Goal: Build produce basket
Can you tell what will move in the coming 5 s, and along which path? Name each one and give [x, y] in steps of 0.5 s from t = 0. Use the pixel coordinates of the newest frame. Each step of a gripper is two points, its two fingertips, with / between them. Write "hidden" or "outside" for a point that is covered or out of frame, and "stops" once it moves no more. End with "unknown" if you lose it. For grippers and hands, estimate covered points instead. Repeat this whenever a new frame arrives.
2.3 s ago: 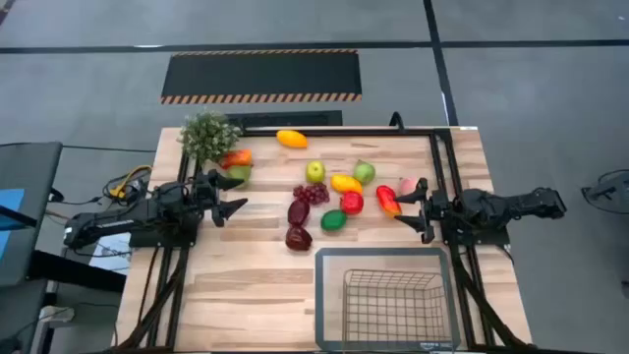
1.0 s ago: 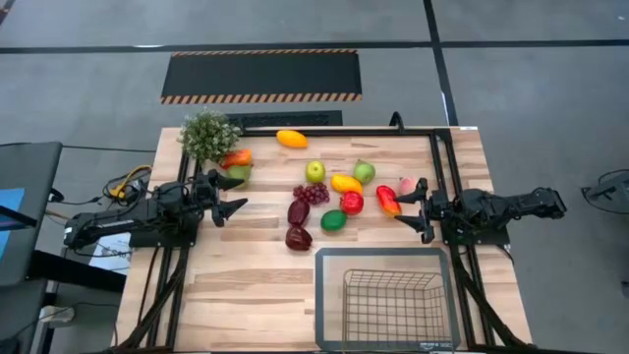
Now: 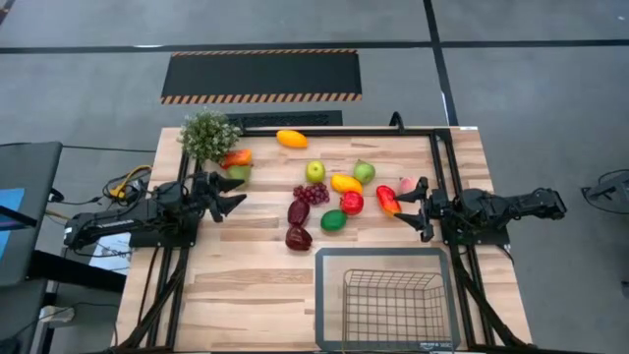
pink peach: [410, 188] [410, 188] [410, 188] [410, 188] [410, 188] [410, 188] [410, 188] [410, 188] [411, 187] [403, 200] [405, 261]
robot's left gripper: [245, 183]/[247, 195] [242, 178]/[242, 179] [238, 171]/[237, 169] [234, 164]/[229, 163] [229, 161]/[223, 162] [235, 158]/[234, 161] stops
robot's right gripper: [393, 214]/[392, 198] [397, 204]/[394, 195] [414, 170]/[411, 164] [402, 155]/[416, 146] [410, 176]/[425, 167] [408, 188]/[430, 182] [400, 184]/[422, 180] [400, 190]/[422, 184] [406, 188]/[421, 184] [391, 191]/[403, 186] [395, 266]/[402, 258]

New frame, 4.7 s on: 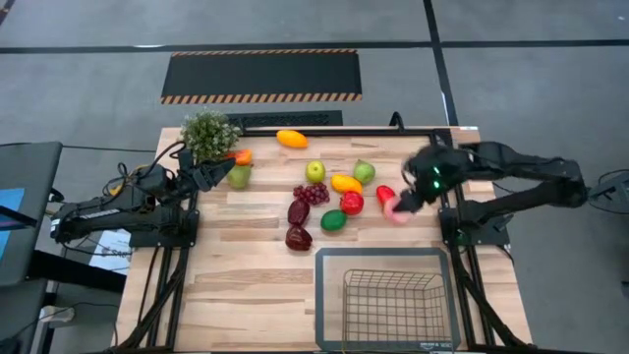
pink peach: [398, 209] [409, 296] [411, 306] [413, 314] stops
robot's left gripper: [236, 159]/[236, 161] [240, 164]/[238, 168] [241, 168]/[239, 172] [242, 172]/[242, 176] stops
robot's right gripper: [392, 213]/[402, 207] [405, 300]/[413, 291] [414, 324]/[423, 307] [410, 323]/[414, 302] [409, 323]/[412, 301] [410, 331]/[414, 301] [396, 287]/[405, 257] [388, 200]/[409, 183] [385, 201]/[404, 186] [380, 204]/[398, 192] [380, 209]/[395, 198]

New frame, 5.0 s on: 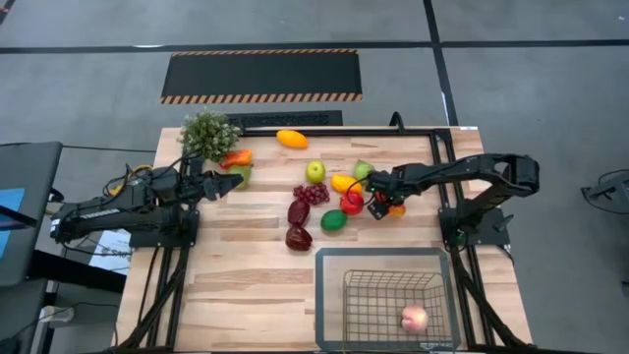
red-orange pepper: [390, 203] [390, 200] [403, 248] [415, 289] hidden hidden hidden hidden [393, 304] stops
robot's right gripper: [380, 209]/[395, 198] [379, 200]/[391, 190] [396, 263]/[401, 248] [414, 315]/[418, 295] [416, 309]/[418, 289] [416, 306]/[418, 285] [417, 311]/[420, 282] [400, 269]/[408, 240] [362, 209]/[381, 191] [344, 197]/[367, 188] [342, 200]/[364, 196]

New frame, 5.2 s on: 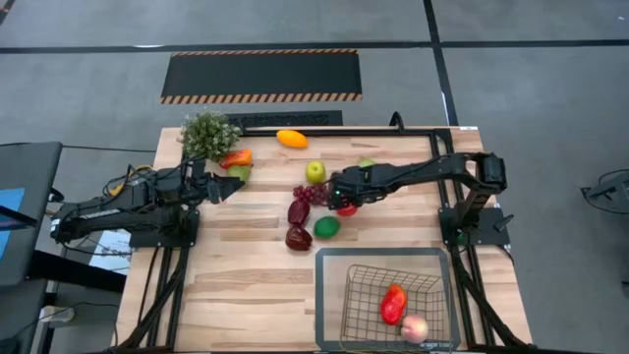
red pomegranate: [346, 205] [347, 204] [344, 211] [363, 262] [387, 325] [391, 326] [390, 334] [371, 325] [365, 314] stops
robot's right gripper: [336, 201]/[358, 198] [339, 204]/[357, 199] [335, 202]/[350, 196] [367, 289]/[376, 275] [383, 331]/[391, 313] [389, 337]/[394, 315] [389, 341]/[395, 313] [390, 341]/[395, 314] [361, 267]/[366, 240] [333, 240]/[332, 213] [326, 238]/[323, 215]

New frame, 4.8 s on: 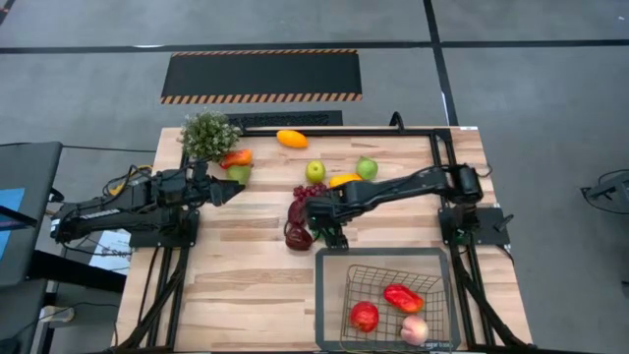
dark green lime: [325, 226] [325, 226] hidden [352, 240] [371, 282] [391, 326] hidden hidden [394, 322] stops
robot's right gripper: [328, 241]/[325, 216] [323, 237]/[321, 215] [325, 230]/[324, 216] [347, 248]/[349, 231] [380, 322]/[381, 301] [389, 340]/[393, 320] [387, 339]/[391, 317] [389, 343]/[393, 318] [372, 290]/[376, 265] [314, 244]/[318, 221] [294, 249]/[298, 229]

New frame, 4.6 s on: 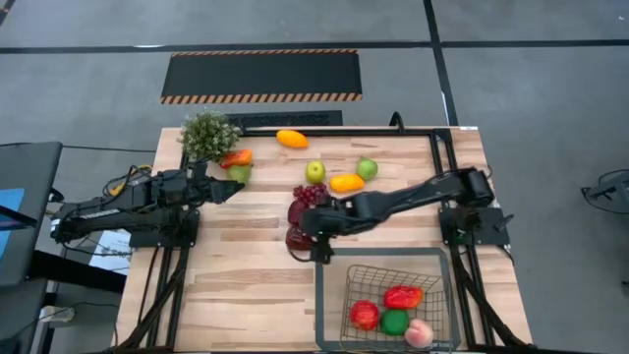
dark red apple: [299, 238] [294, 240] [291, 242] [290, 246] [291, 247] [290, 249] [293, 248] [296, 246] [328, 250] [379, 295] hidden
robot's right gripper: [306, 244]/[310, 223] [293, 249]/[297, 230] [291, 249]/[295, 231] [292, 245]/[294, 236] [287, 254]/[290, 237] [284, 248]/[288, 225] [287, 259]/[292, 235] [290, 256]/[295, 237] [329, 260]/[333, 238] [371, 302]/[378, 278] [371, 305]/[378, 282]

